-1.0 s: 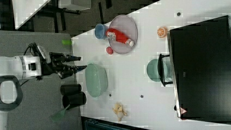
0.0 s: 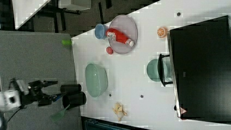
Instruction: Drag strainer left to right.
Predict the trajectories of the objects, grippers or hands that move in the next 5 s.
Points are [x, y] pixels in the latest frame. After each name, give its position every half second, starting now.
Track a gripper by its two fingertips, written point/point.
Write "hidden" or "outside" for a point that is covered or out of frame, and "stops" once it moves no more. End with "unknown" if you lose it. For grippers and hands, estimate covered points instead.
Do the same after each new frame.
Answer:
green oval strainer: [96, 80] [96, 80] [96, 80] [96, 80] [99, 81] [103, 81] [108, 81] [117, 79] [127, 77] [134, 76] [136, 76]
black robot gripper: [58, 82]/[65, 94] [71, 79]/[76, 92] [85, 77]/[88, 90] [98, 74]/[100, 88] [101, 74]/[103, 88] [106, 73]/[108, 88] [111, 72]/[113, 87] [122, 70]/[124, 86] [134, 68]/[134, 85] [138, 67]/[139, 84] [129, 69]/[132, 84]

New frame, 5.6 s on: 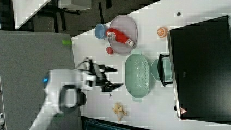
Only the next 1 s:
black robot gripper: [118, 70]/[123, 84] [98, 79]/[105, 96] [79, 88]/[88, 106]

